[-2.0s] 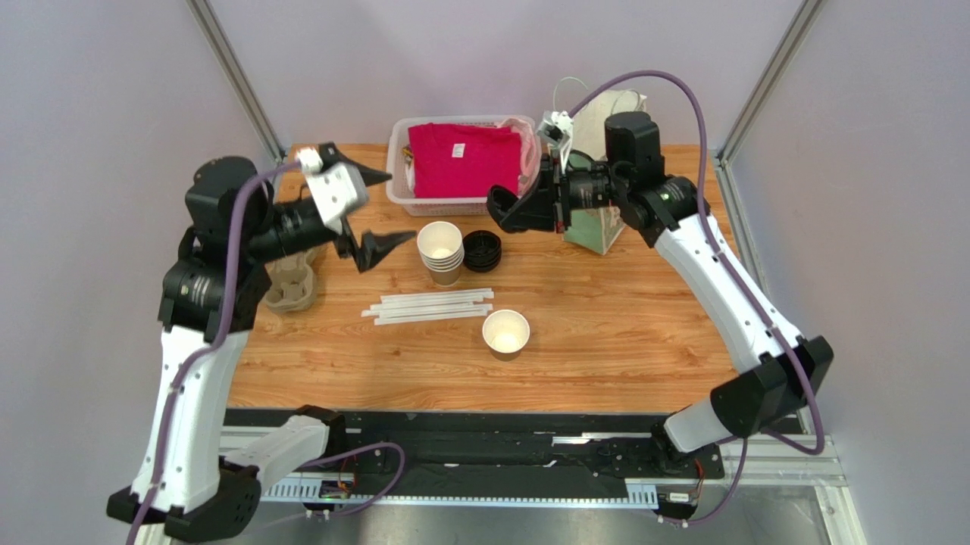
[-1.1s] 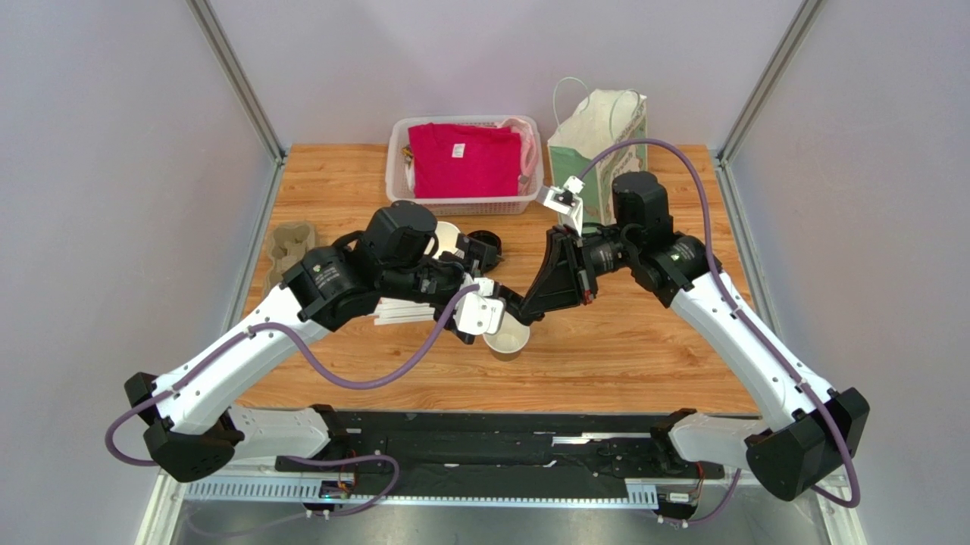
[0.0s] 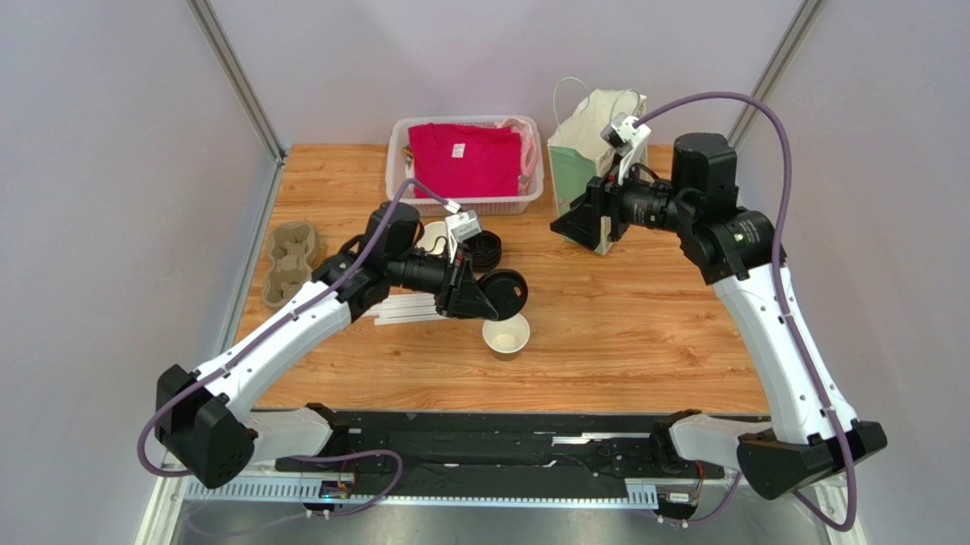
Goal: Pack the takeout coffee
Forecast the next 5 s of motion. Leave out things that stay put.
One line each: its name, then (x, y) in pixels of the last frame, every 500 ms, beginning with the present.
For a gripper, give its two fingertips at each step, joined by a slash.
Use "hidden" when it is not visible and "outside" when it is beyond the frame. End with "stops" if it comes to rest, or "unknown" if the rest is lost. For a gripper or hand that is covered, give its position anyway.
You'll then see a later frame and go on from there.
black plastic lid: (503, 292) (499, 288) (500, 286) (500, 286) (501, 287) (505, 289) (508, 298) (503, 318) (502, 326) stops
robot's left gripper: (496, 311)/(497, 315) (496, 306)/(498, 307) (498, 303)/(499, 303) (498, 303)/(500, 303) (499, 302)/(500, 302) (494, 309)/(498, 310) (441, 282)/(447, 284) (433, 291)/(442, 292) (435, 297)/(444, 295) (447, 305)/(453, 306) (462, 325)/(464, 324)
robot's right gripper: (553, 224)/(571, 205) (529, 275)/(542, 258) (518, 282)/(527, 270) (516, 276)/(522, 268) (514, 271)/(517, 267) (517, 275)/(517, 275) (521, 285)/(521, 285) (514, 303)/(514, 303) (511, 310)/(511, 310) stops

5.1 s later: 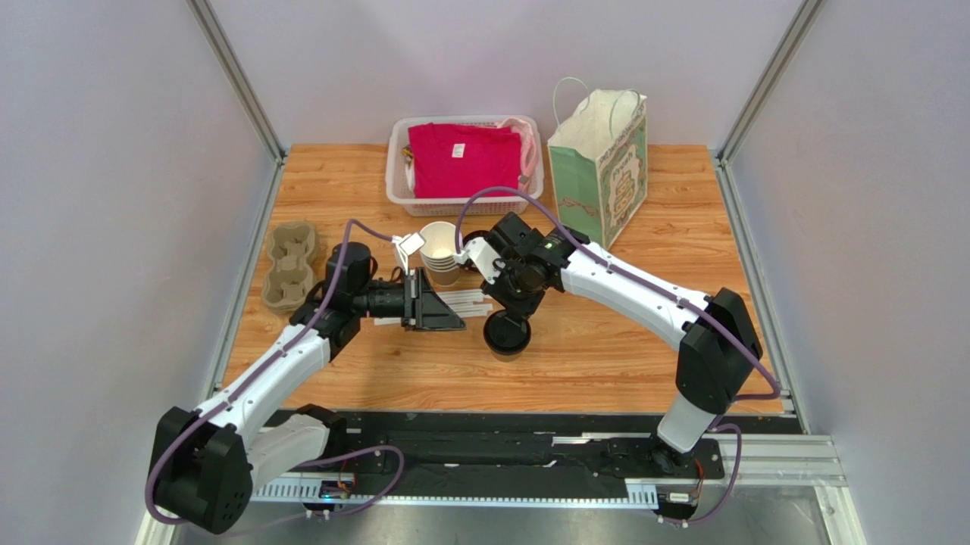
robot's left gripper: (463, 325)/(465, 324) (467, 325)/(469, 324) (479, 334)/(479, 334) (498, 327)/(498, 327) (499, 340)/(499, 340) (499, 338)/(499, 338) (501, 337)/(501, 337) (502, 338)/(502, 338) (501, 337)/(501, 337) (501, 336)/(501, 336) (508, 321)/(508, 321)
robot's right gripper: (515, 316)/(517, 313) (509, 312)/(520, 294) (514, 300)/(520, 294) (505, 319)/(508, 317) (506, 343)/(507, 342) (505, 343)/(505, 343) (508, 342)/(508, 342) (509, 341)/(509, 341) (511, 339)/(511, 339) (511, 347)/(511, 347) (511, 335)/(511, 335)

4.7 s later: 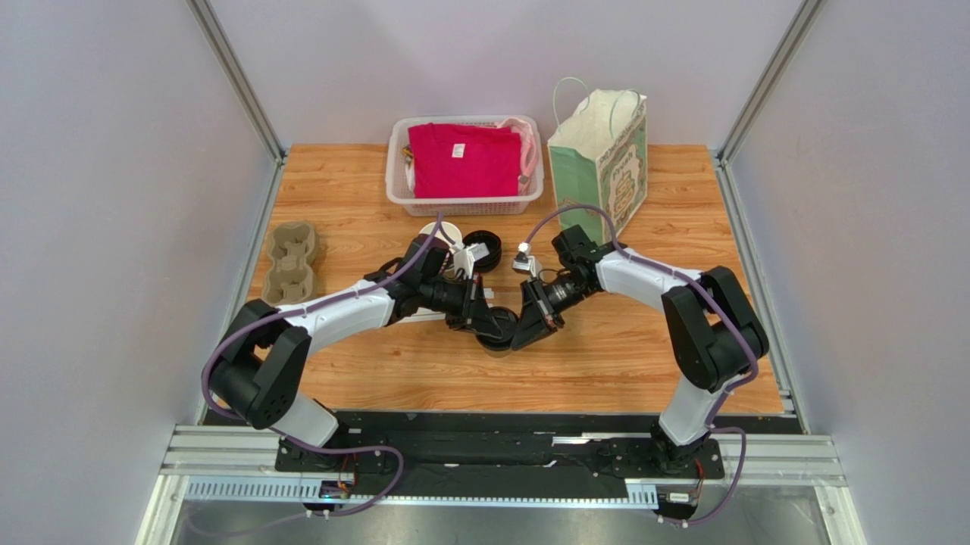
robot's left gripper: (502, 335)/(502, 335) (505, 314)/(505, 314) (494, 324)/(494, 324) (493, 324)/(493, 324) (493, 324)/(493, 324) (494, 324)/(494, 324) (494, 324)/(494, 324) (494, 324)/(494, 324) (496, 323)/(496, 323) (485, 306)/(489, 306) (474, 322)/(484, 322)
robot's right gripper: (512, 346)/(512, 346) (506, 330)/(506, 330) (502, 333)/(502, 333) (502, 334)/(502, 334) (502, 330)/(502, 330) (498, 338)/(498, 338) (498, 341)/(498, 341) (498, 342)/(498, 342) (501, 337)/(501, 337) (509, 309)/(515, 309) (511, 322)/(524, 321)

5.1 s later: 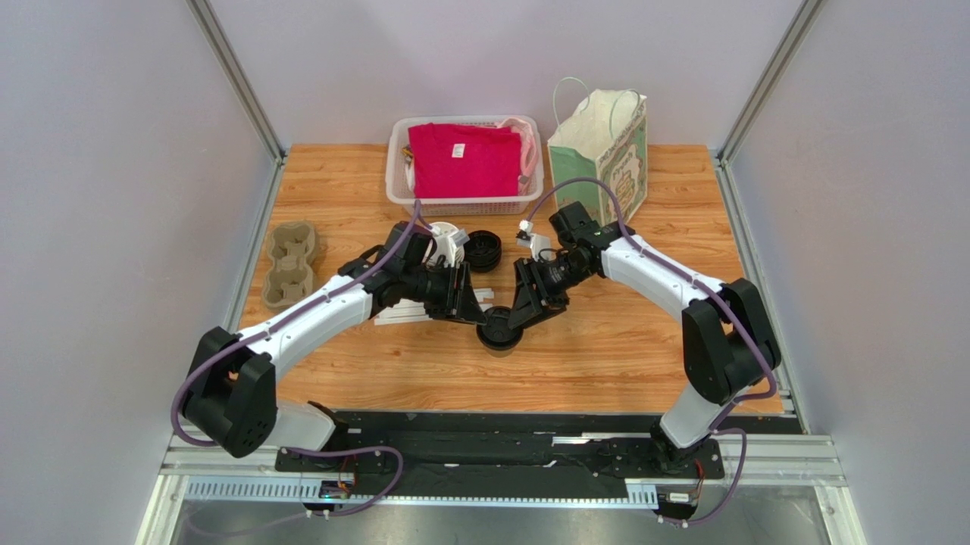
robot's right gripper: (510, 324)/(523, 324) (510, 326)/(523, 327) (510, 326)/(522, 326) (509, 323)/(521, 323) (511, 325)/(522, 326) (511, 317)/(520, 317) (506, 308)/(517, 305) stops

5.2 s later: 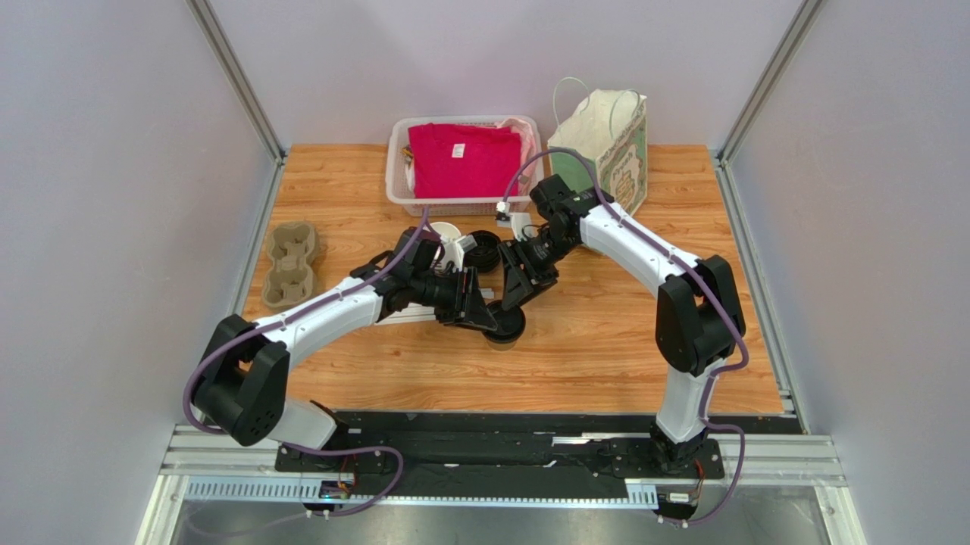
paper coffee cup: (503, 325) (503, 325) (503, 325) (502, 325) (500, 325) (500, 325) (499, 325) (509, 315) (518, 286) (520, 266) (520, 266)
black plastic lid: (503, 321) (503, 321) (502, 321) (501, 321) (500, 322) (500, 322) (499, 321) (509, 309) (519, 279) (521, 259) (521, 259)
robot's left gripper: (486, 328)/(496, 326) (470, 297)/(489, 298) (410, 270)/(434, 277) (411, 278)/(434, 284) (411, 276)/(434, 282) stops
robot's right gripper: (505, 307)/(518, 303) (508, 295)/(532, 280) (497, 320)/(524, 292) (495, 335)/(523, 306) (492, 334)/(518, 306) (491, 335)/(514, 307) (490, 334)/(510, 308) (497, 325)/(517, 301) (524, 271)/(548, 253) (512, 266)/(536, 249) (513, 264)/(537, 247)

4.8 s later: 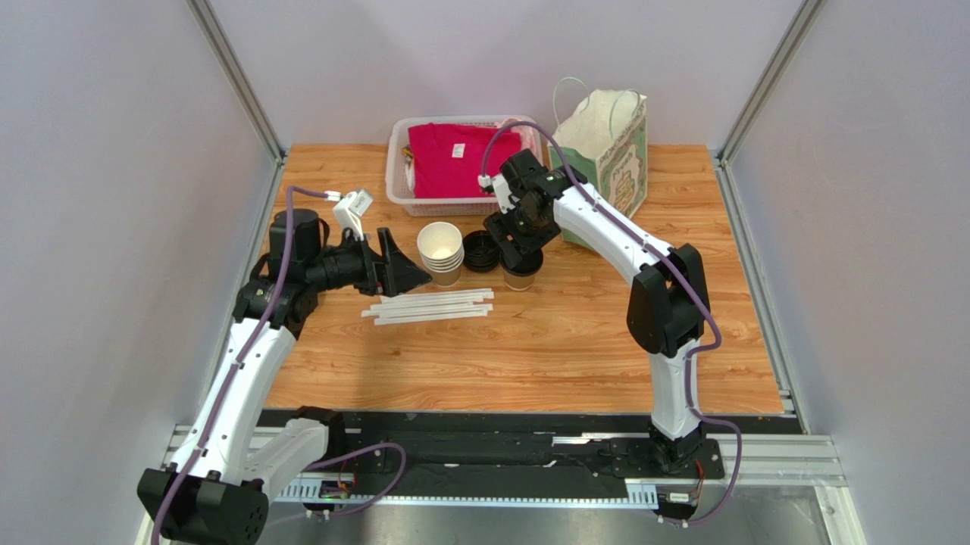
robot's left gripper: (407, 273)/(430, 276) (407, 272)/(431, 274) (407, 272)/(430, 274) (399, 269)/(423, 270) (304, 246)/(332, 245) (296, 245)/(308, 246) (298, 253)/(309, 255) (300, 252)/(310, 254) (305, 253)/(307, 254) (305, 252)/(305, 252) (298, 238)/(298, 238)
robot's right gripper: (513, 264)/(537, 248) (512, 264)/(538, 247) (512, 265)/(538, 246) (509, 264)/(541, 242) (510, 233)/(545, 209) (512, 269)/(545, 248) (507, 268)/(539, 248) stops

